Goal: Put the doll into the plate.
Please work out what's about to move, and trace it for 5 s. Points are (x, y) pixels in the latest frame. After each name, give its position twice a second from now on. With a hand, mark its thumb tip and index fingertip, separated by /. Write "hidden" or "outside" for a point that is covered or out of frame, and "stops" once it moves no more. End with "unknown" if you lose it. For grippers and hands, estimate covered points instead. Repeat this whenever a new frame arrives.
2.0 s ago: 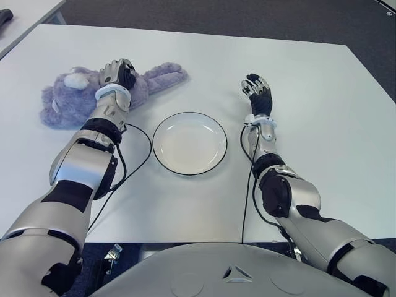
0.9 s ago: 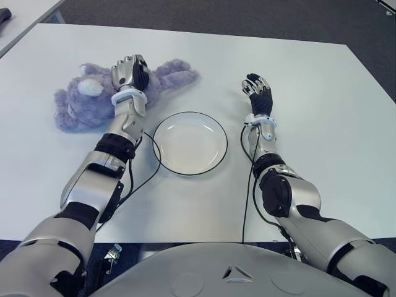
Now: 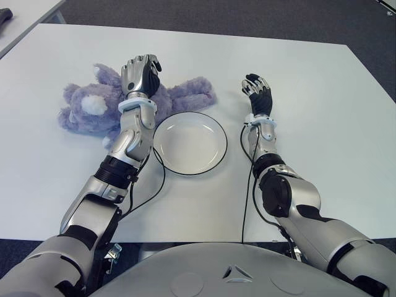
purple plush rabbit doll: (131, 105) (131, 105) (131, 105) (131, 105) (131, 105) (131, 105) (130, 106) (129, 106) (128, 106) (126, 105) (123, 102)
left robot hand: (156, 71)/(160, 69) (158, 66)/(162, 64) (160, 66)/(164, 62) (163, 70)/(165, 61) (169, 79)/(165, 61) (174, 88)/(165, 61) (172, 94)/(164, 69) (169, 100)/(163, 78) (166, 106)/(162, 87) (165, 103)/(159, 82) (162, 98)/(156, 78)

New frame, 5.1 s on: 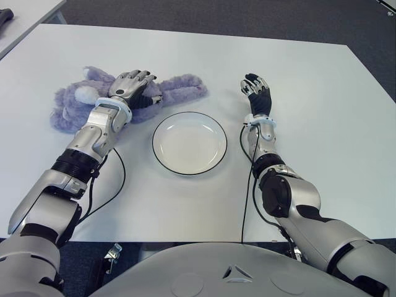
purple plush rabbit doll: (123, 101) (121, 101) (118, 101) (116, 101) (115, 102) (114, 103) (113, 103) (113, 103) (114, 103) (121, 99) (125, 96)
left robot hand: (161, 98)/(155, 78) (158, 96)/(154, 78) (155, 93)/(152, 81) (152, 90)/(150, 82) (150, 89)/(149, 82) (148, 89)/(148, 82) (147, 87)/(147, 82) (146, 85)/(147, 83) (147, 80)/(150, 77) (152, 72)/(156, 70) (154, 69)/(159, 66)

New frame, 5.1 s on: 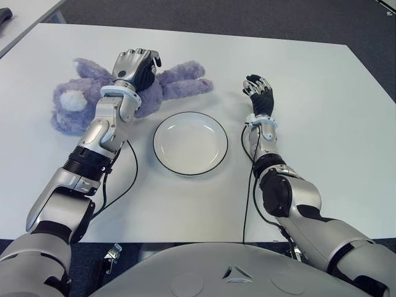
purple plush rabbit doll: (126, 95) (127, 94) (127, 95) (129, 100) (131, 105) stops
left robot hand: (155, 68)/(160, 66) (156, 65)/(161, 62) (156, 62)/(161, 58) (158, 56)/(163, 53) (163, 49)/(168, 45) (168, 45)/(174, 41) (172, 45)/(178, 40) (168, 50)/(173, 41) (157, 68)/(156, 47) (147, 85)/(141, 53) (145, 89)/(138, 59)

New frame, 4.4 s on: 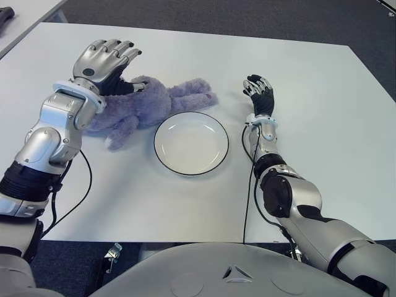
purple plush rabbit doll: (131, 105) (131, 105) (131, 105) (131, 105) (131, 105) (130, 104) (129, 102) (127, 99) (126, 97) (125, 94) (124, 93)
left robot hand: (147, 84)/(141, 53) (145, 88)/(138, 58) (143, 93)/(135, 64) (141, 98)/(132, 71) (139, 103)/(130, 77) (137, 104)/(129, 79) (136, 102)/(126, 77) (134, 100)/(124, 74) (133, 97)/(123, 72) (132, 92)/(121, 71) (131, 88)/(118, 73)

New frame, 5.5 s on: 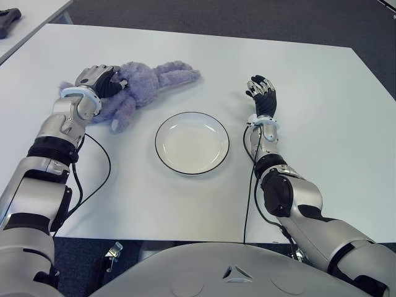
purple plush rabbit doll: (123, 93) (121, 94) (120, 94) (119, 93) (118, 92) (118, 91) (118, 91) (119, 91) (121, 89) (122, 84) (123, 75)
left robot hand: (127, 83)/(119, 70) (125, 82)/(117, 69) (126, 81)/(116, 69) (122, 79)/(114, 69) (119, 77)/(111, 68) (119, 77)/(110, 67) (119, 77)/(110, 67) (121, 76)/(112, 67) (123, 75)/(115, 64) (125, 69)/(116, 58) (127, 58)/(117, 46)

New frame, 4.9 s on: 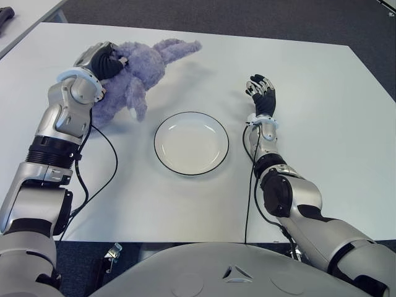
purple plush rabbit doll: (124, 76) (122, 69) (123, 61) (124, 54) (126, 49) (129, 44) (134, 44) (145, 45) (159, 43) (173, 48) (186, 53)
left robot hand: (127, 60)/(118, 48) (126, 52)/(116, 39) (128, 41)/(118, 26) (130, 34)/(119, 17) (132, 29)/(121, 11) (136, 23)/(125, 5) (144, 23)/(134, 4) (156, 24)/(147, 4) (170, 22)/(160, 2) (184, 26)/(177, 6) (198, 31)/(193, 9)

